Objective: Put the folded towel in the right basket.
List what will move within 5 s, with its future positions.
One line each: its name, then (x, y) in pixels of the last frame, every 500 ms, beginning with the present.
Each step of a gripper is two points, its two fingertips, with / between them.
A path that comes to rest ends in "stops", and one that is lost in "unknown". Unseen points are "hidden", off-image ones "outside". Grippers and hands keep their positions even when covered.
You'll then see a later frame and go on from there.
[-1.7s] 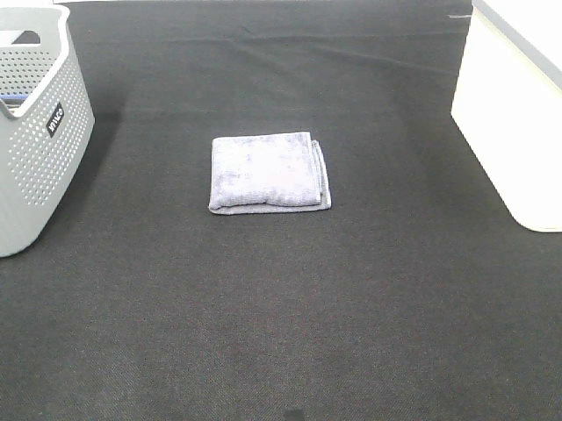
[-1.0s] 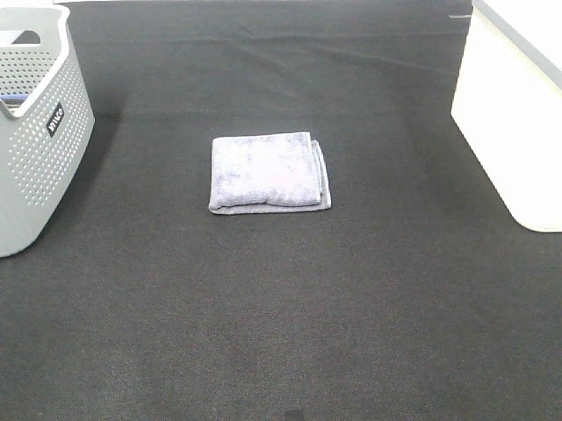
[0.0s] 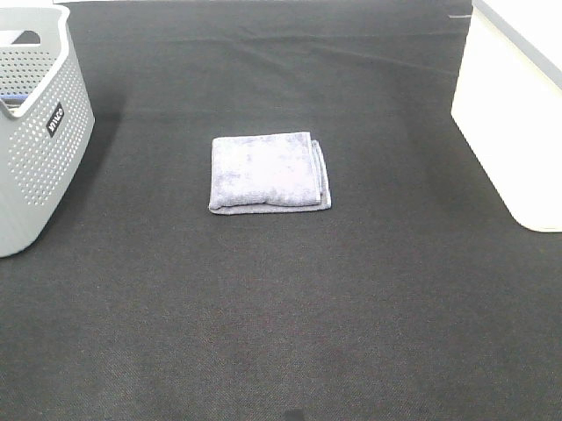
black robot gripper: outside outside outside outside outside outside outside outside (394, 11)/(453, 16) (349, 84)/(406, 87) (318, 134)/(366, 144)

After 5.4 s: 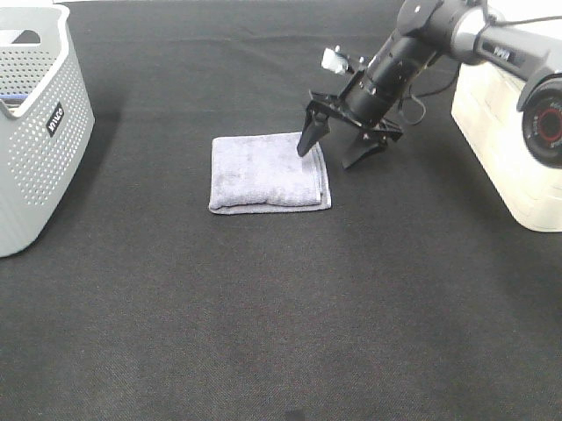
folded lavender towel: (269, 173) (269, 173) (267, 173) (274, 154) (344, 42) hidden hidden hidden hidden hidden hidden
black robot gripper: (301, 155)/(345, 167) (299, 164)/(338, 173) (287, 172)/(314, 168) (294, 144)/(318, 140) outside outside outside outside outside outside outside

